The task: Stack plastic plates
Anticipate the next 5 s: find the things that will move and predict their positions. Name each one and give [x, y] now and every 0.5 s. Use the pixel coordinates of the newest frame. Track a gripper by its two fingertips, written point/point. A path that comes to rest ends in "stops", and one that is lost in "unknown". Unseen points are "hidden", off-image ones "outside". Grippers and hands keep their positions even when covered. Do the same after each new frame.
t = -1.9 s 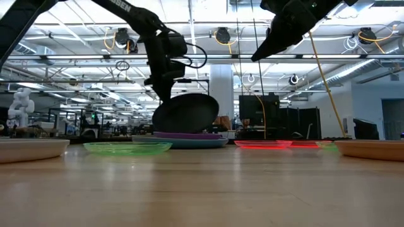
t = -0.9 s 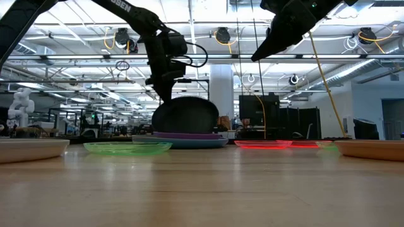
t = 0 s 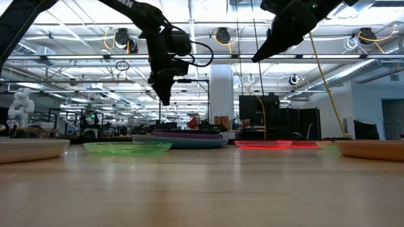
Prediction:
robot's left gripper: [166, 105]/[167, 105] [154, 96]/[154, 96] [143, 89]/[144, 88] [115, 90]/[113, 88] [85, 90]/[81, 88] [96, 85]/[92, 86] [103, 77]/[102, 80] [100, 77]/[99, 79] stops
robot's right gripper: [254, 59]/[253, 60] [258, 63]/[257, 64] [254, 59]/[254, 61] [242, 43]/[242, 45] [233, 23]/[234, 27] [222, 18]/[222, 23] [216, 54]/[218, 60] [319, 98]/[323, 100] [349, 126]/[355, 121] [364, 146]/[369, 138] [377, 154]/[380, 147]

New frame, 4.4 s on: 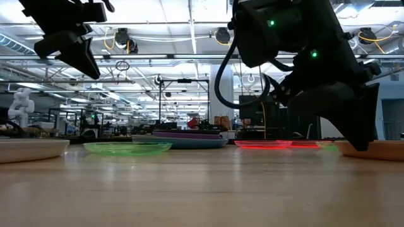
orange plate: [388, 150] [388, 150] [383, 149] [324, 132] [265, 115] [206, 98] [198, 101] [191, 106] [192, 121] [188, 130] [187, 131]
robot's right gripper: [364, 144]/[369, 137] [373, 151]/[376, 143] [375, 159]/[376, 157] [343, 142]/[343, 142] [259, 109]/[259, 109] [236, 105]/[236, 105] [215, 108]/[215, 108] [212, 111]/[211, 111] [212, 113]/[209, 111] [210, 113]/[210, 110] [265, 114]/[263, 112]

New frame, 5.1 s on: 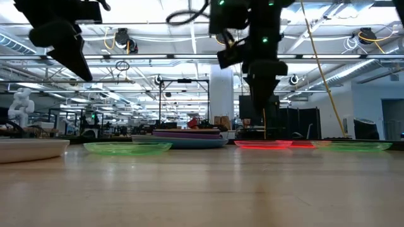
beige plate: [14, 151] [14, 151] [14, 151] [14, 151] [14, 151] [9, 151] [15, 142] [48, 93] [164, 82] [183, 95] [184, 116]
robot's left gripper: [91, 80]/[90, 81] [43, 89]/[36, 88] [37, 118]/[34, 117] [66, 122]/[63, 122] [64, 140]/[50, 141] [56, 149]/[39, 150] [41, 147]/[40, 147] [93, 93]/[92, 92] [166, 82]/[166, 82] [164, 91]/[164, 91] [166, 106]/[167, 106]
robot's right gripper: [261, 114]/[259, 112] [241, 77]/[240, 78] [245, 64]/[245, 66] [247, 66]/[246, 68] [247, 66]/[247, 68] [247, 66]/[247, 68] [247, 66]/[247, 68] [249, 68]/[248, 69] [261, 79]/[260, 80] stops

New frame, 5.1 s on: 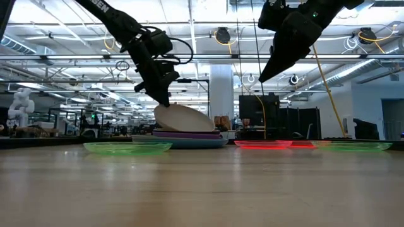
beige plate: [184, 120] [186, 125] [186, 129] stops
robot's left gripper: [167, 106]/[169, 106] [167, 107]/[169, 107] [166, 107]/[171, 107] [183, 103]/[184, 102] [185, 64]/[186, 63] [164, 38]/[164, 35] [151, 36]/[152, 33] [151, 35]/[151, 32] [149, 39]/[148, 37] [147, 42]/[146, 41] [145, 45]/[144, 43]
robot's right gripper: [261, 79]/[260, 80] [262, 80]/[261, 81] [262, 80]/[261, 81] [261, 80]/[261, 81] [236, 81]/[237, 82] [191, 84]/[194, 83] [155, 98]/[158, 98] [161, 125]/[165, 125] [165, 111]/[169, 111] [217, 104]/[220, 104] [260, 134]/[260, 132]

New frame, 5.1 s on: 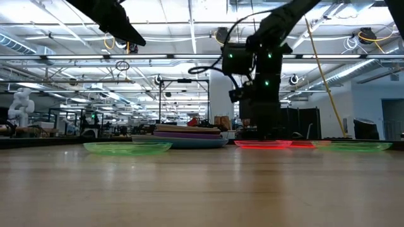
translucent pink plate: [263, 144] [264, 144] [261, 137] [237, 120] [201, 109] [193, 120] [191, 127] stops
robot's right gripper: [261, 140]/[261, 138] [264, 147]/[265, 145] [261, 143]/[261, 143] [236, 113]/[236, 113] [199, 97]/[199, 97] [194, 109]/[195, 109] [195, 111]/[196, 110] [209, 109]/[211, 110] [257, 122]/[259, 121] [300, 115]/[301, 114] [317, 126]/[322, 125]

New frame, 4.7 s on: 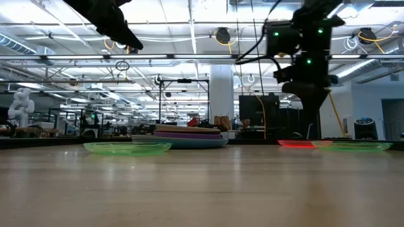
translucent green plate: [352, 146] [352, 146] [352, 146] [342, 141] [310, 134] [255, 108] [233, 112] [210, 116] [200, 120] [198, 124] [198, 124]
robot's right gripper: [310, 118]/[310, 118] [316, 134]/[324, 133] [314, 146]/[321, 144] [314, 146]/[314, 146] [289, 127]/[289, 127] [243, 93]/[243, 93] [208, 99]/[208, 99] [203, 109]/[203, 109] [199, 108]/[200, 106] [215, 103]/[216, 99] [230, 118]/[230, 118]

